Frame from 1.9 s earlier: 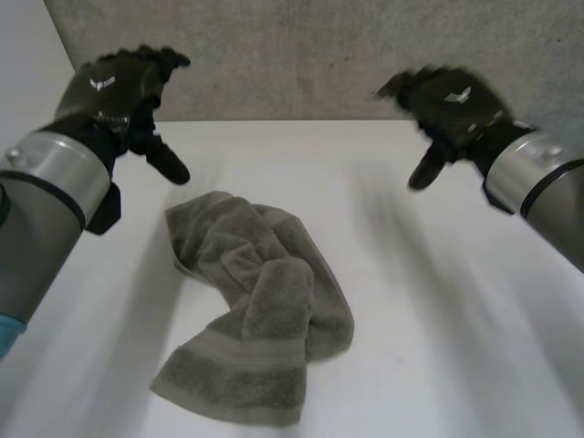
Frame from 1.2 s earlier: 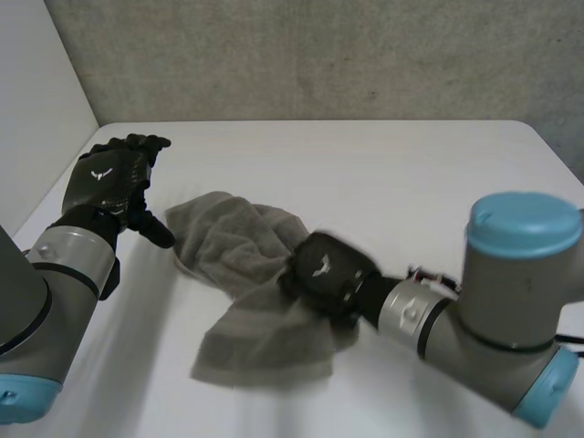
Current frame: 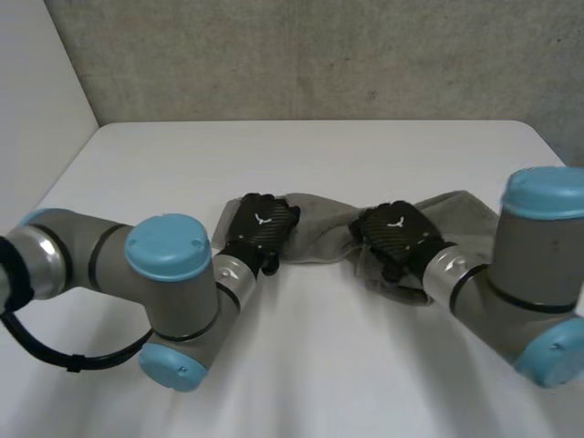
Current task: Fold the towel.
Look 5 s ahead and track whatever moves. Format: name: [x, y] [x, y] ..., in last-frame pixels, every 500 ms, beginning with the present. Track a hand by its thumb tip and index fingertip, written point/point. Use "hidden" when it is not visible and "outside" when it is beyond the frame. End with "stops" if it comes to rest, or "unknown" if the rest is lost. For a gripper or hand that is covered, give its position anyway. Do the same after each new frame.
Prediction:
gray towel: [370, 239] [370, 239] [377, 243] [380, 244] [381, 244] [382, 232] [376, 221] [324, 178] [283, 162] [285, 189] [287, 216]
left robot hand: [269, 272]/[297, 212] [276, 274]/[304, 216] [280, 269]/[308, 213] [290, 255]/[314, 204] [292, 250]/[313, 202] [244, 177]/[259, 143] [181, 151]/[190, 126] [155, 99]/[158, 78] [137, 170]/[144, 148] [145, 194]/[152, 173] [154, 219]/[160, 199]
right robot hand: [388, 276]/[353, 232] [381, 266]/[364, 233] [453, 256]/[430, 217] [462, 260]/[439, 220] [461, 262]/[437, 222] [491, 193]/[474, 165] [540, 150]/[536, 130] [482, 93]/[465, 68] [452, 169]/[429, 146] [444, 223]/[420, 187] [437, 276]/[411, 227]

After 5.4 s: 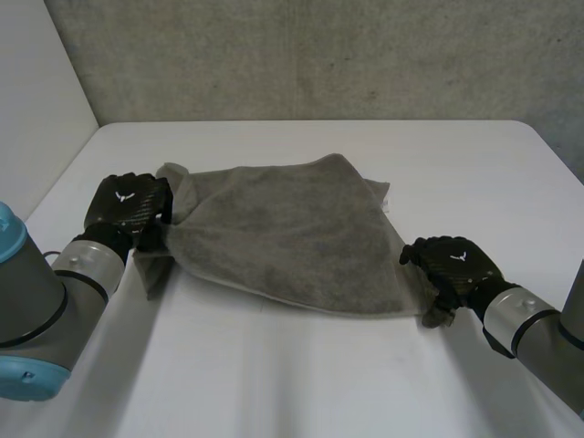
gray towel: [289, 237] [289, 235] [293, 236] [296, 236] [298, 234] [299, 231] [300, 229] [302, 223] [334, 223] [322, 134] [301, 65]
left robot hand: [161, 239]/[167, 219] [157, 239]/[164, 218] [159, 258]/[169, 231] [157, 280]/[182, 217] [160, 283]/[188, 211] [171, 277]/[191, 227] [182, 271]/[193, 243] [173, 264]/[183, 241] [140, 197]/[153, 170] [125, 123]/[135, 96] [121, 89]/[126, 62]
right robot hand: [431, 319]/[403, 260] [439, 308]/[419, 272] [465, 276]/[451, 252] [491, 253]/[480, 231] [498, 251]/[486, 229] [496, 253]/[484, 231] [494, 255]/[482, 233] [499, 243]/[487, 223] [530, 185]/[515, 170] [521, 114]/[505, 93] [499, 84]/[482, 56]

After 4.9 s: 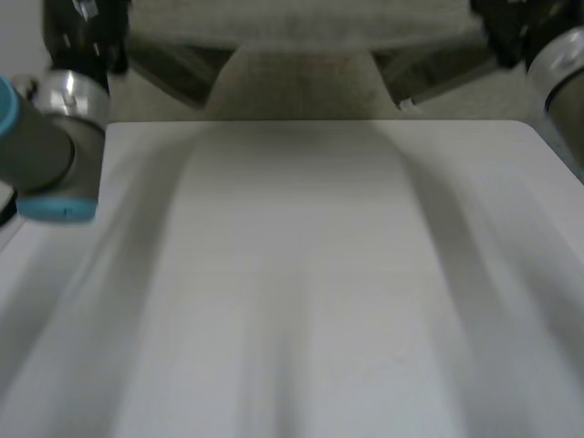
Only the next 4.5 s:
gray towel: [301, 44] [303, 152] [308, 223] [317, 240] [326, 257] [330, 249] [328, 239] [328, 239] [370, 243] [321, 237]
left robot hand: [119, 66]/[123, 38] [130, 184]/[140, 157] [134, 258]/[149, 230] [128, 265]/[148, 233] [121, 271]/[146, 237] [150, 243]/[175, 192] [167, 237]/[189, 163] [174, 259]/[182, 176] [174, 260]/[182, 176] [172, 251]/[178, 165]
right robot hand: [504, 57]/[487, 29] [483, 193]/[461, 163] [481, 273]/[456, 244] [510, 268]/[484, 246] [538, 262]/[511, 248] [511, 248]/[481, 207] [492, 254]/[461, 185] [495, 274]/[474, 241] [560, 254]/[540, 224] [266, 235]/[243, 208]

